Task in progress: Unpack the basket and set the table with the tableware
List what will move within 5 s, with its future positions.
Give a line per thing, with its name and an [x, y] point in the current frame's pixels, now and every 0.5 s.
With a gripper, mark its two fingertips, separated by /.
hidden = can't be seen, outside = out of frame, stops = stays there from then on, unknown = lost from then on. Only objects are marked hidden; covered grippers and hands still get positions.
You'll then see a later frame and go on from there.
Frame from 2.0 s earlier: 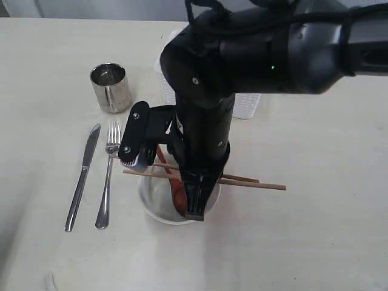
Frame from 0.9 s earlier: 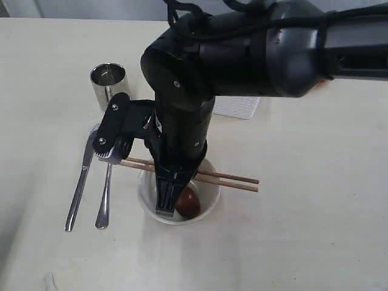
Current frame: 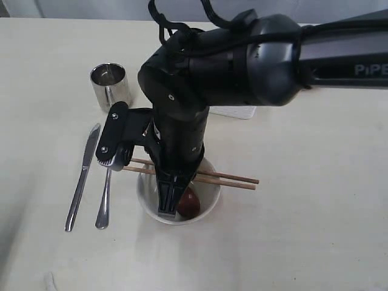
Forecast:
robot's right gripper: [177, 179]/[178, 174] [178, 180]/[182, 160] [166, 168]/[166, 167] [167, 191]/[167, 191] [176, 182]/[176, 182] [175, 170]/[175, 170] [249, 57]/[249, 57] [217, 72]/[231, 55] [217, 96]/[221, 90] outside [363, 43]/[364, 43]

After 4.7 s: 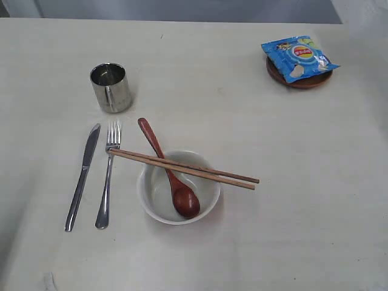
white plastic basket: hidden [366, 56] [327, 57] [284, 62] [277, 65] [278, 68] [279, 72] [279, 77] stops
blue chip bag: [299, 58] [296, 58] [253, 61] [208, 66] [195, 68] [190, 69] [187, 69] stops
brown wooden plate: [299, 68] [298, 68] [255, 70] [210, 76] [197, 78] [191, 79] [188, 79] stops
robot's right gripper: outside [346, 58]/[347, 58] [299, 60]/[300, 60] [243, 71]/[244, 71] [236, 74]/[237, 74] [233, 74]/[234, 74] [239, 69]/[240, 70] [239, 77]/[240, 77] [225, 78]/[245, 83] [232, 30]/[250, 31] outside

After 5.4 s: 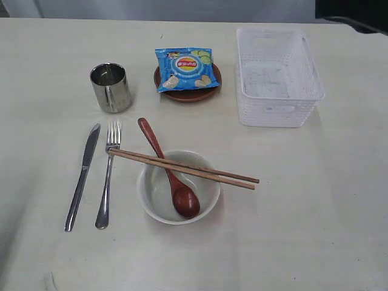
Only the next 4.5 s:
robot's right gripper: [331, 7]/[331, 7] outside outside outside outside outside stops

